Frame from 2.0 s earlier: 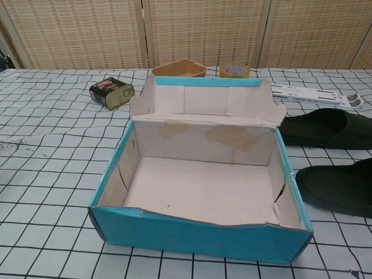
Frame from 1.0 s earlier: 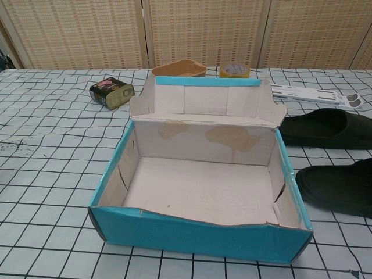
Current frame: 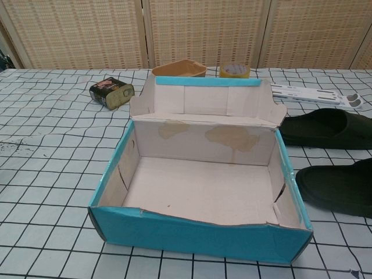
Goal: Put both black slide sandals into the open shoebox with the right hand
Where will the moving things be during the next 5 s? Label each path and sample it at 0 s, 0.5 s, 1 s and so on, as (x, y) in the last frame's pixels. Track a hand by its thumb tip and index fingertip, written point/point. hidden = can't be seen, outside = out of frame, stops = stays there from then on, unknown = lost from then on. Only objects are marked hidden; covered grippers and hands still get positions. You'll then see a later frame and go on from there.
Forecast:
black slide sandal: (352, 189) (352, 189) (352, 189) (352, 188) (353, 185) (353, 171) (357, 137) (340, 88) (228, 109) (171, 153) (181, 175)
right robot hand: outside outside outside outside outside outside outside outside (292, 134)/(257, 80) (235, 173)/(203, 118) (258, 196)/(217, 136)

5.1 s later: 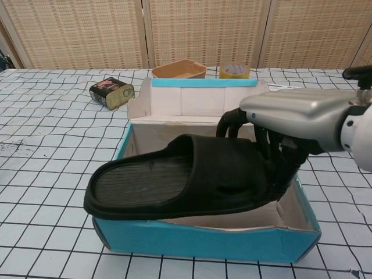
black slide sandal: (183, 179) (203, 186) (222, 194) (227, 202) (223, 209) stops
black slide sandal: (328, 130) (328, 130) (328, 130) (328, 130) (328, 130) (328, 130) (328, 130) (328, 130) (329, 130) (332, 130) (339, 105)
turquoise shoebox: (204, 176) (211, 177) (229, 178) (235, 180) (229, 185) stops
right robot hand: (263, 201)/(220, 140) (279, 211)/(236, 153) (293, 218)/(252, 164) (295, 205)/(254, 148) (289, 182)/(245, 114) (355, 137)/(313, 73) (371, 137)/(347, 78) (371, 146)/(340, 95) (354, 150)/(332, 108) (354, 147)/(338, 111) (369, 119)/(361, 83)

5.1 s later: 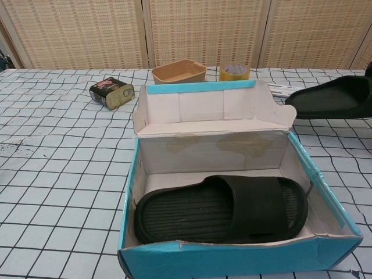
black slide sandal: (222, 210) (222, 210) (222, 210) (222, 210) (222, 211) (226, 214) (233, 221) (233, 227) (230, 229) (226, 234) (224, 237)
black slide sandal: (340, 99) (329, 53) (275, 71) (228, 109) (212, 132) (213, 151) (220, 161) (218, 166) (212, 168) (208, 174) (211, 178)
turquoise shoebox: (228, 186) (228, 186) (228, 186) (228, 186) (228, 186) (230, 187) (234, 180) (232, 177) (227, 185) (222, 189) (222, 180)
right robot hand: (371, 112)/(366, 76) (361, 75)/(358, 16) (306, 96)/(291, 37) (256, 133)/(239, 79) (244, 155)/(224, 102) (248, 177)/(226, 124) (255, 189)/(229, 140) (255, 194)/(227, 147) (254, 195)/(224, 147) (255, 202)/(223, 152) (257, 207)/(226, 161)

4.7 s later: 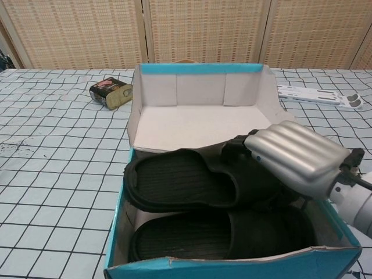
black slide sandal: (224, 237) (224, 237) (224, 239) (208, 227) (217, 240) (221, 245) (225, 253) (255, 263) (271, 259) stops
black slide sandal: (207, 178) (214, 178) (208, 181) (192, 170) (196, 179) (198, 183) (199, 195) (215, 219) (231, 214) (234, 212) (234, 212)
turquoise shoebox: (220, 187) (224, 175) (219, 187) (203, 193) (210, 196) (212, 198) (217, 203) (232, 212) (243, 208) stops
right robot hand: (256, 207)/(223, 156) (259, 206)/(227, 164) (262, 210)/(226, 161) (238, 189)/(210, 141) (253, 194)/(212, 127) (246, 194)/(200, 113) (199, 173)/(185, 152) (191, 186)/(187, 185) (209, 164)/(205, 163) (254, 128)/(250, 126) (371, 84)/(367, 78)

